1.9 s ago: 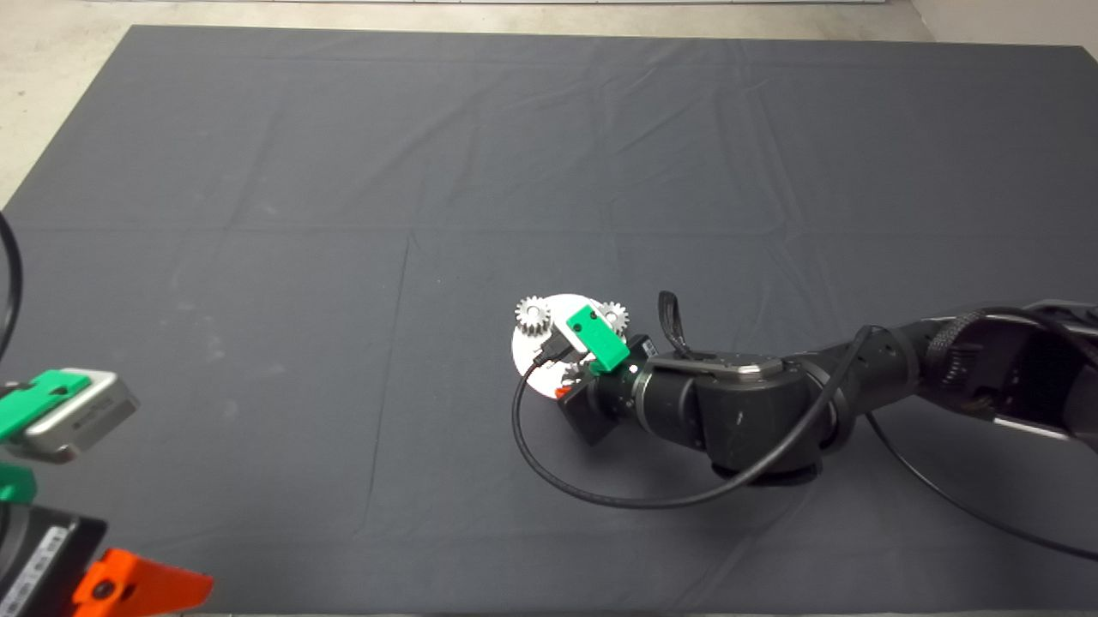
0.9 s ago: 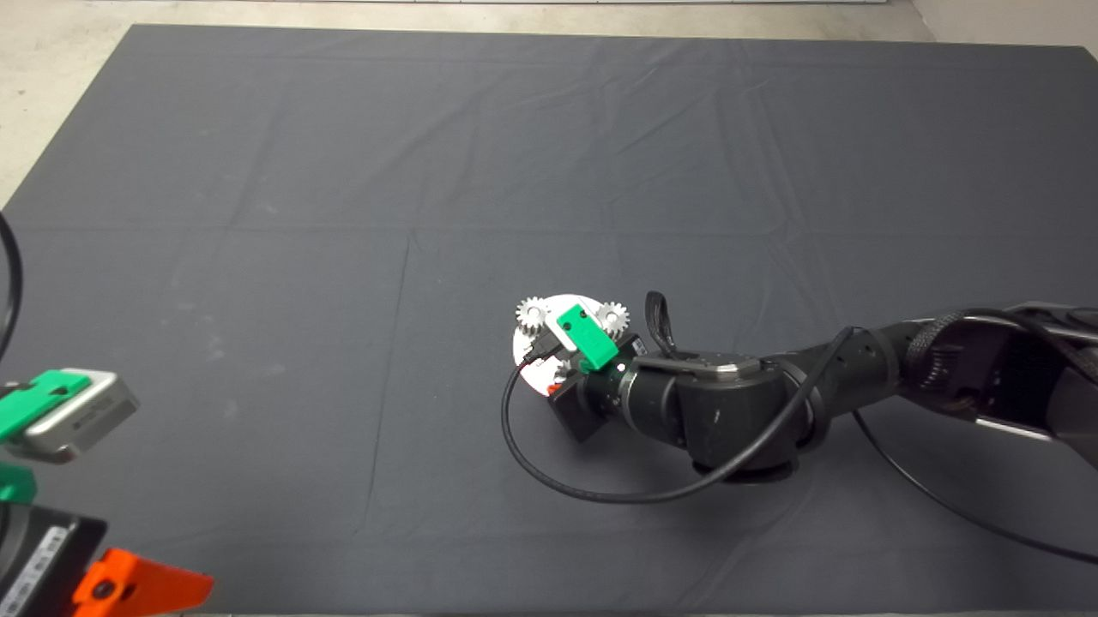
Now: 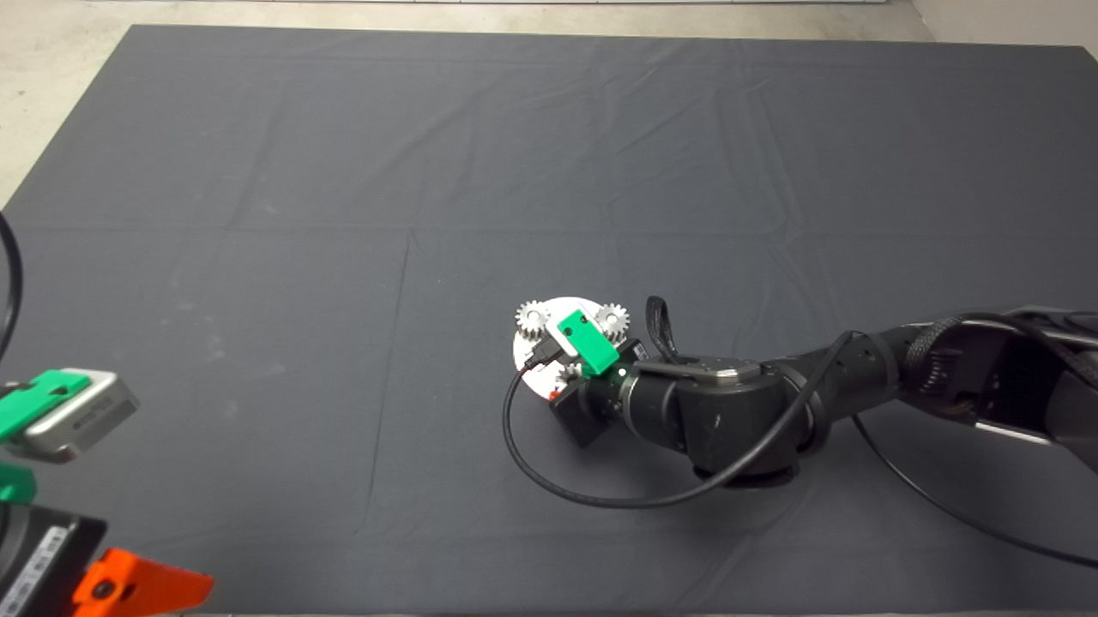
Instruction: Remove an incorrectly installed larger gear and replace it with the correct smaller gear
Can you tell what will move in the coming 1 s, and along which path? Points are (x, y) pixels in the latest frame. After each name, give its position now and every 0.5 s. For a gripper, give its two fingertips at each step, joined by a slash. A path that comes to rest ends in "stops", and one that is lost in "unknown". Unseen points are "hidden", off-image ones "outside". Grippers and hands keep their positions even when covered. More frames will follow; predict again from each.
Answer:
robot's right gripper: (555, 395)/(582, 374) (551, 400)/(583, 374) (622, 399)/(664, 366)

